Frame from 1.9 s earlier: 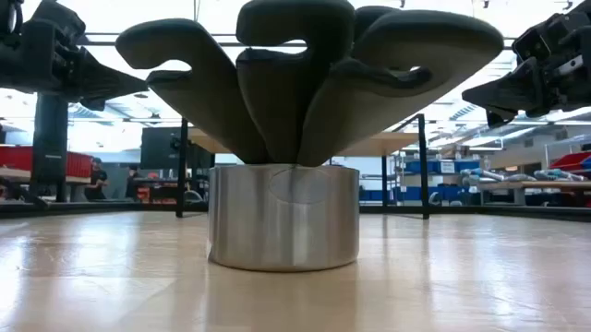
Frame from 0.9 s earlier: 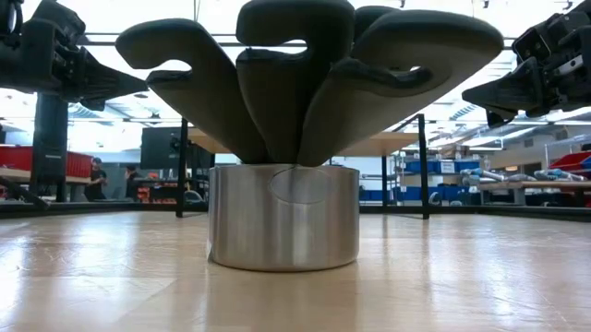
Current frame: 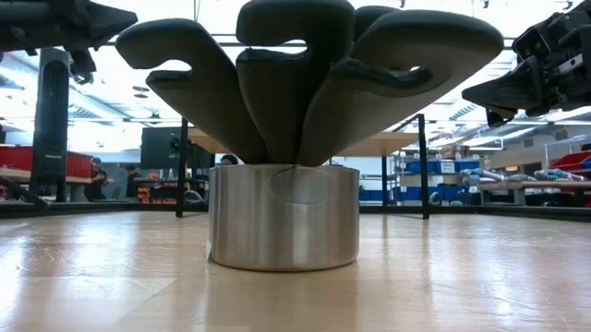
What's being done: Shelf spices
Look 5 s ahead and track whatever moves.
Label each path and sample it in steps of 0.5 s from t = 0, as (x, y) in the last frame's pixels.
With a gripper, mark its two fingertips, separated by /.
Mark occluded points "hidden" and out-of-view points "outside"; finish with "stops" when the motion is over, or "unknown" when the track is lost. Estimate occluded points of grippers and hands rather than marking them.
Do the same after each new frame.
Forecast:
left gripper: (137, 16)/(136, 20) (137, 6)/(137, 11) outside outside (263, 44)/(268, 46) (238, 74)/(249, 74) (229, 78)/(256, 78) (228, 81)/(257, 81) (234, 89)/(258, 89) (241, 96)/(259, 96) (244, 98)/(259, 98)
right gripper: (462, 93)/(464, 97) (461, 92)/(463, 96) (461, 92)/(463, 96) (452, 21)/(455, 26) outside outside (385, 18)/(389, 22) (379, 29)/(382, 33) stops

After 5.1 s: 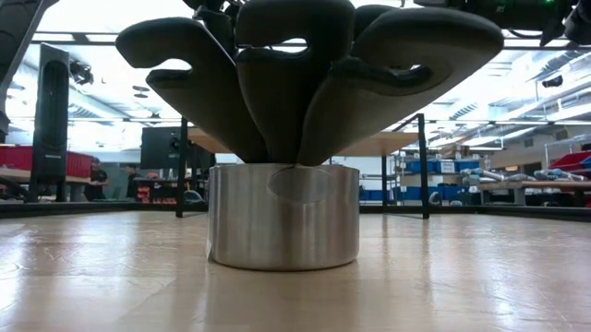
green black pepper tin: hidden hidden (234, 62) (194, 136) (176, 162) (159, 188) (159, 189) (180, 189) stops
left gripper: (245, 98)/(259, 98) (247, 74)/(260, 74) (231, 48)/(244, 51) (193, 126)/(204, 125) (177, 154)/(189, 152) (161, 182)/(174, 178) (160, 183)/(172, 179) (179, 161)/(191, 163) (174, 153)/(189, 154) (200, 96)/(217, 99) (223, 86)/(242, 88)

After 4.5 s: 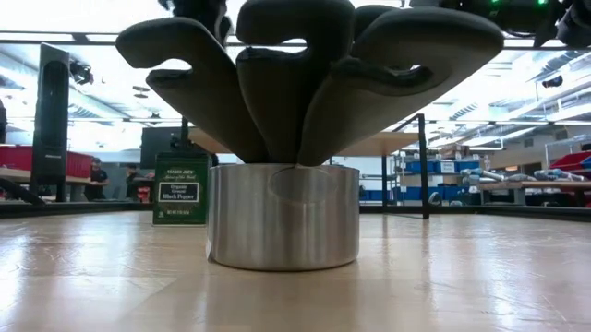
left gripper: (200, 96)/(217, 99) (223, 86)/(242, 88) (246, 76)/(267, 78) (258, 75)/(280, 77) (254, 83)/(277, 83) (255, 89)/(276, 87) (258, 92)/(277, 90) (262, 95)/(278, 94) (271, 77)/(285, 76) (275, 40)/(290, 39) (270, 50)/(284, 48)

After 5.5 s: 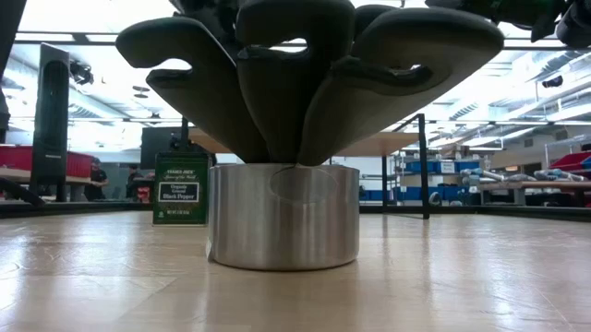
left gripper: (257, 87)/(272, 85) (256, 89)/(274, 87) (260, 91)/(284, 89) (284, 70)/(307, 68) (288, 65)/(312, 63) (288, 72)/(313, 70) (289, 81)/(314, 79) (294, 88)/(317, 86) (301, 94)/(320, 92) (307, 99)/(323, 98) (327, 89)/(342, 88)

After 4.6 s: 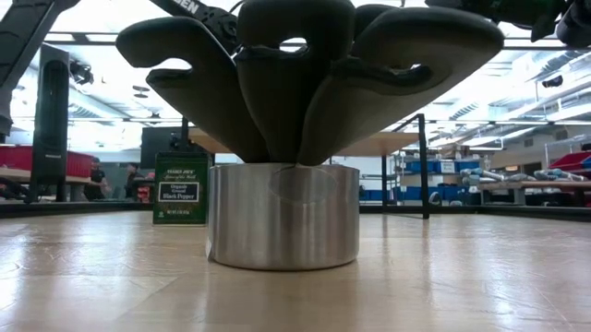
spice jar with purple label: hidden hidden hidden hidden (410, 129) (412, 162) (392, 175) (382, 179) (387, 179) stops
left gripper: (308, 101)/(324, 99) (332, 86)/(346, 86) (355, 71)/(368, 73) (386, 67)/(399, 71) (405, 92)/(419, 95) (395, 126)/(414, 125) (372, 140)/(394, 139) (356, 132)/(382, 133) (346, 103)/(375, 106) outside outside
right gripper: (381, 30)/(385, 35) (381, 30)/(385, 35) (381, 30)/(385, 35) (381, 30)/(385, 35) (381, 30)/(385, 35) (381, 30)/(385, 35) (381, 30)/(385, 35) (381, 30)/(385, 35) (381, 30)/(385, 35) (368, 41)/(374, 46) (359, 58)/(369, 62)

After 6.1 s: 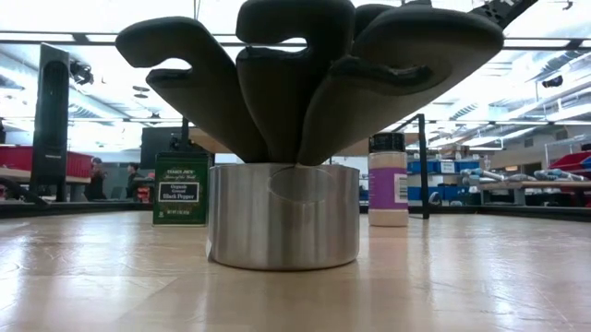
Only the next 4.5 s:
right gripper: (344, 97)/(363, 100) (344, 97)/(363, 100) (344, 97)/(363, 100) (345, 97)/(360, 100) (346, 89)/(358, 92) (347, 75)/(359, 78) (348, 75)/(360, 78) (346, 96)/(358, 99) stops

